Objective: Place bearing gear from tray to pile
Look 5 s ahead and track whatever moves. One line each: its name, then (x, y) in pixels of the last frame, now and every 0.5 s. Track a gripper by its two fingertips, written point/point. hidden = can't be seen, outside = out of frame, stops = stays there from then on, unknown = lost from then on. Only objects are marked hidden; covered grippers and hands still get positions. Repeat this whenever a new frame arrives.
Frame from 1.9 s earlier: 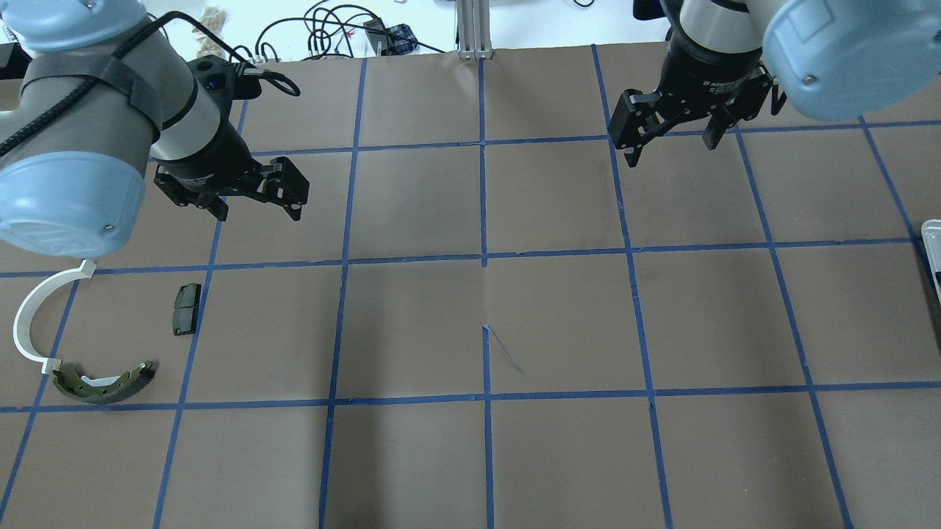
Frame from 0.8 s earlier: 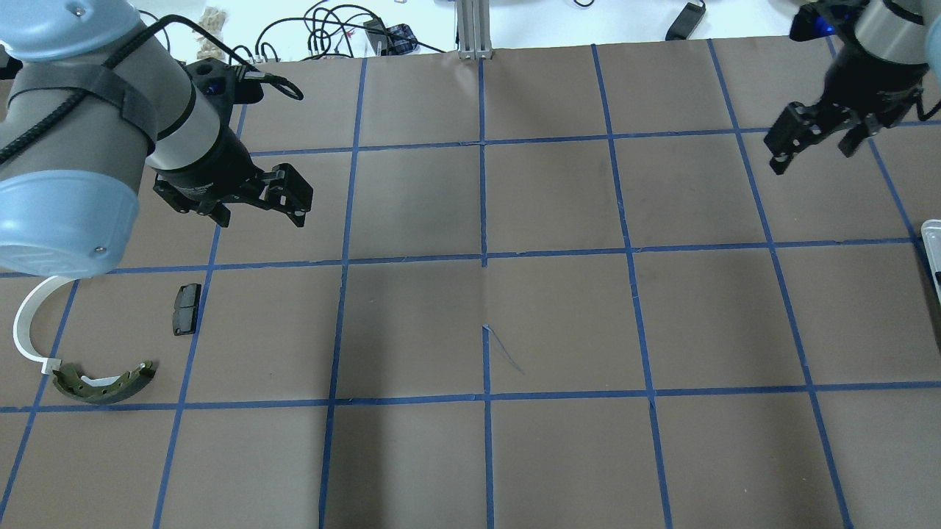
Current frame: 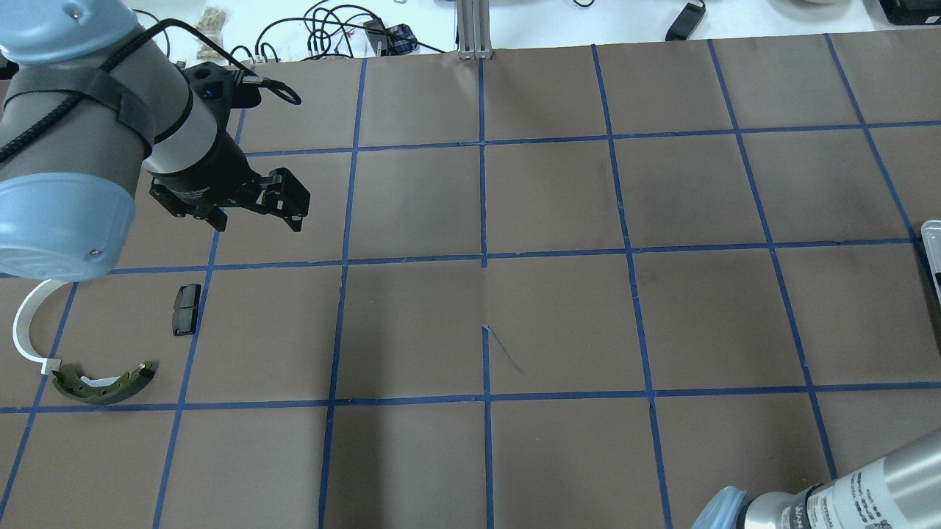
robot's left gripper: (229, 225)/(297, 225) (231, 227)/(298, 225) (232, 235)/(299, 234) (235, 248)/(301, 246) (235, 245)/(300, 243) (235, 245)/(300, 243) (235, 245)/(300, 243) (234, 243)/(299, 241) (235, 242)/(300, 240) (234, 248)/(299, 246) (225, 247)/(293, 245)

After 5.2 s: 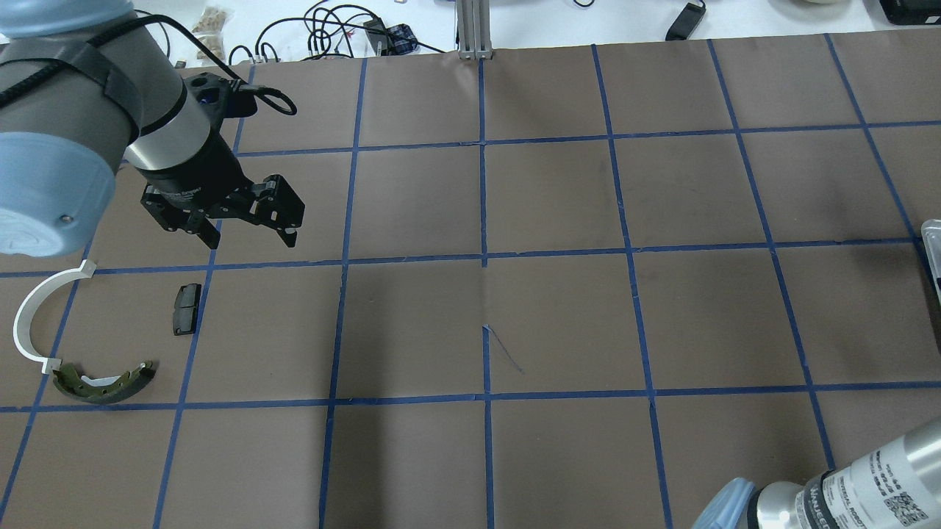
small black bearing gear: hidden (844, 241) (665, 255) (534, 307) (478, 330) (466, 334) stops
robot's left gripper: (222, 243)/(291, 241) (217, 251)/(287, 248) (217, 248)/(287, 246) (219, 247)/(288, 245) (218, 243)/(287, 240) (224, 245)/(293, 241) (290, 262)/(356, 259) (380, 291)/(438, 297) (413, 309)/(467, 320) (426, 321)/(478, 333) (432, 327)/(480, 339)
robot's right gripper: outside (847, 241)/(857, 235) (663, 255)/(677, 252) (527, 310)/(542, 310) (468, 330)/(484, 334) (477, 295)/(525, 301) (602, 247)/(658, 233) (769, 236)/(811, 204) (916, 265)/outside outside outside

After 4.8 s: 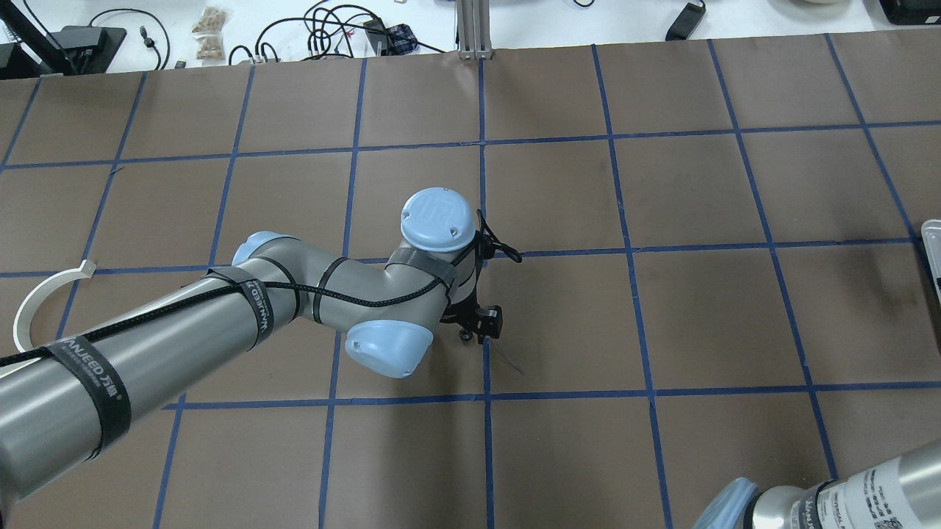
small black bearing gear: (466, 334) (466, 334) (466, 334) (447, 314) (296, 259) (170, 266) (128, 297) (131, 306) (141, 309) stops
small black bearing gear: hidden hidden hidden hidden hidden hidden hidden (826, 254) (632, 267) (509, 287) (450, 318)
robot's left gripper: (430, 326)/(479, 338) (436, 330)/(478, 341) (454, 337)/(469, 341) (440, 314)/(453, 316) (300, 257)/(314, 259) (167, 269)/(180, 270) (126, 300)/(138, 300) (127, 308)/(139, 308) (121, 308)/(144, 308) (114, 276)/(163, 280) (151, 248)/(203, 252)
robot's right gripper: outside outside outside outside outside outside outside (826, 252)/(832, 241) (631, 267)/(641, 259) (509, 289)/(523, 285) (455, 311)/(470, 309)

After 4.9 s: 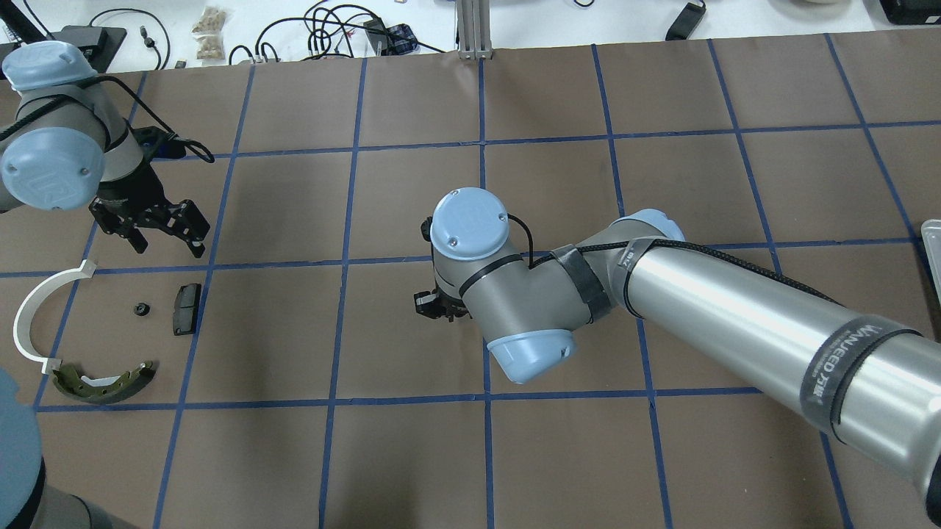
small black bearing gear: (448, 316) (462, 335) (462, 335) (462, 335) (462, 335) (462, 335) (460, 335) (431, 306) (324, 287) (204, 270) (143, 273)
robot's left gripper: (147, 250)/(199, 254) (185, 240)/(238, 244) (285, 242)/(339, 246) (377, 274)/(431, 275) (418, 318)/(471, 316) (429, 332)/(479, 330) (445, 337)/(467, 336) (432, 311)/(446, 311) (313, 251)/(327, 251) (179, 259)/(193, 259) (140, 274)/(153, 275)
robot's right gripper: (455, 313)/(470, 311) (494, 255)/(548, 244) (571, 183)/(635, 168) (613, 143)/(691, 129) (672, 145)/(752, 141) (675, 147)/(757, 147) (665, 138)/(746, 138) (665, 141)/(746, 140) (662, 145)/(742, 144) (660, 150)/(739, 149) (650, 156)/(728, 153)

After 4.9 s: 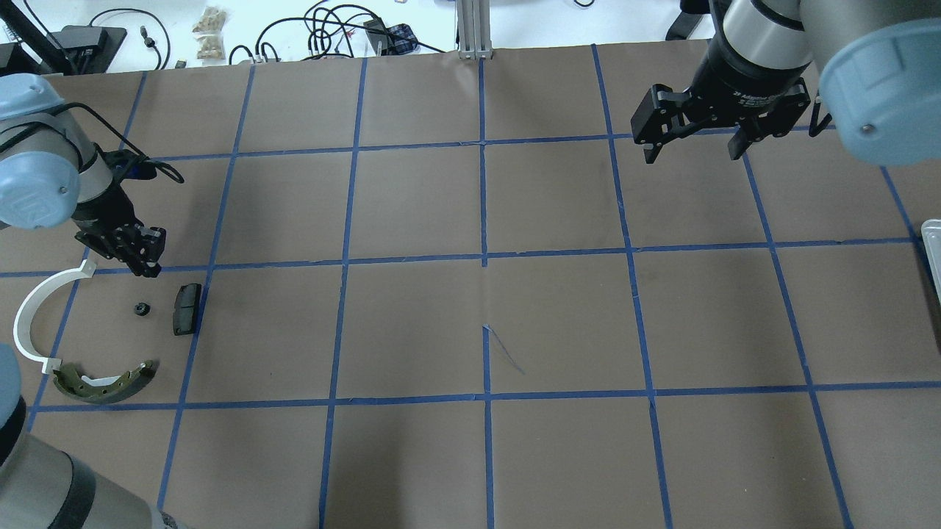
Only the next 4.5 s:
small black bearing gear: (146, 272) (124, 286) (124, 297) (124, 303) (125, 309) stops
robot's left gripper: (144, 272)/(157, 273) (120, 286)/(132, 287) (122, 298)/(134, 299) (122, 307)/(134, 308) (120, 308)/(132, 310) (109, 305)/(137, 308) (91, 265)/(140, 269) (147, 214)/(205, 216) (216, 205)/(282, 213) (227, 218)/(297, 225)

